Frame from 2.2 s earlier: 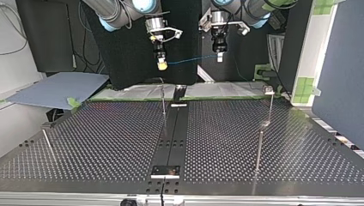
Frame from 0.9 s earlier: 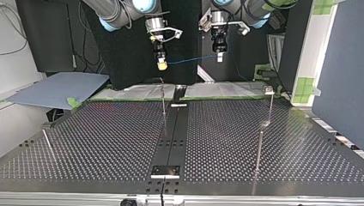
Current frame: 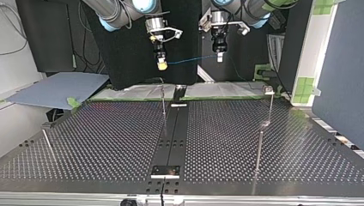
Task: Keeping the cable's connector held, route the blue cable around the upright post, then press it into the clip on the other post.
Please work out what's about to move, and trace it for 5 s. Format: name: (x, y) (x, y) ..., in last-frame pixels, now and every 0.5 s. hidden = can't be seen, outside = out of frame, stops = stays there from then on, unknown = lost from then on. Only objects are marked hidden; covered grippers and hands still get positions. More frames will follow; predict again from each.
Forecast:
blue cable: (208, 56) (208, 56) (208, 56) (208, 56) (208, 56) (208, 55) (208, 53) (208, 53) (209, 54) (210, 56) (214, 65)
robot's left gripper: (219, 60) (219, 60) (219, 60) (219, 60) (219, 60) (220, 56) (220, 56) (220, 56) (221, 58) (220, 59) (228, 66)
robot's right gripper: (163, 66) (163, 66) (163, 66) (163, 66) (163, 66) (163, 65) (163, 65) (164, 59) (164, 59) (169, 63) (167, 78)

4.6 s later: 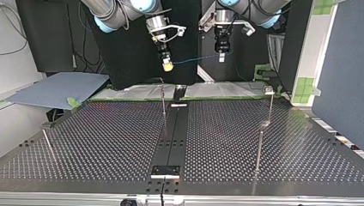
blue cable: (210, 56) (215, 67) (219, 77) (224, 87) (227, 96) (230, 106) (235, 118) (241, 129) (246, 142) (249, 153) (249, 157)
robot's left gripper: (221, 60) (230, 69) (243, 83) (249, 95) (254, 101) (264, 112) (277, 125) (295, 140) (300, 157) (306, 171) (296, 163)
robot's right gripper: (168, 66) (168, 79) (174, 85) (177, 95) (179, 104) (182, 115) (185, 128) (191, 136) (196, 144) (193, 160) (193, 163)

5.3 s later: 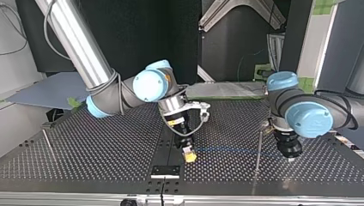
blue cable: (246, 150) (239, 145) (236, 141) (234, 140) (231, 136) (229, 133) (227, 130) (225, 127) (224, 125) (222, 123) (221, 122)
robot's left gripper: (291, 159) (277, 152) (272, 146) stops
robot's right gripper: (191, 153) (189, 135) (189, 123) (190, 115) (188, 101) (184, 88) (182, 82) (172, 72) (165, 68) (156, 70) (151, 72)

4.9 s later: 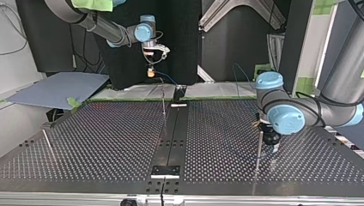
robot's left gripper: (270, 145) (270, 145) (269, 145) (265, 142) (265, 135) (270, 134) (276, 137) (276, 129) (277, 124) (274, 126) (266, 129)
robot's right gripper: (152, 72) (149, 67) (145, 66) (143, 63) stops

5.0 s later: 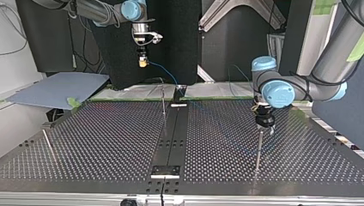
blue cable: (221, 122) (220, 122) (220, 122) (221, 122) (221, 122) (221, 122) (221, 120) (222, 118) (222, 117) stops
robot's left gripper: (266, 129) (263, 127) (263, 124) (266, 125) (266, 119) (263, 111) (261, 110) (256, 108) stops

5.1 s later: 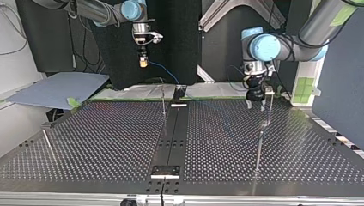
blue cable: (224, 114) (225, 113) (225, 113) (226, 112) (226, 112) (227, 111) (228, 110) stops
robot's left gripper: (256, 107) (259, 110) (258, 110) (258, 107) (259, 108) (260, 105) (268, 105) (270, 103) (265, 104) (267, 101) (263, 96)

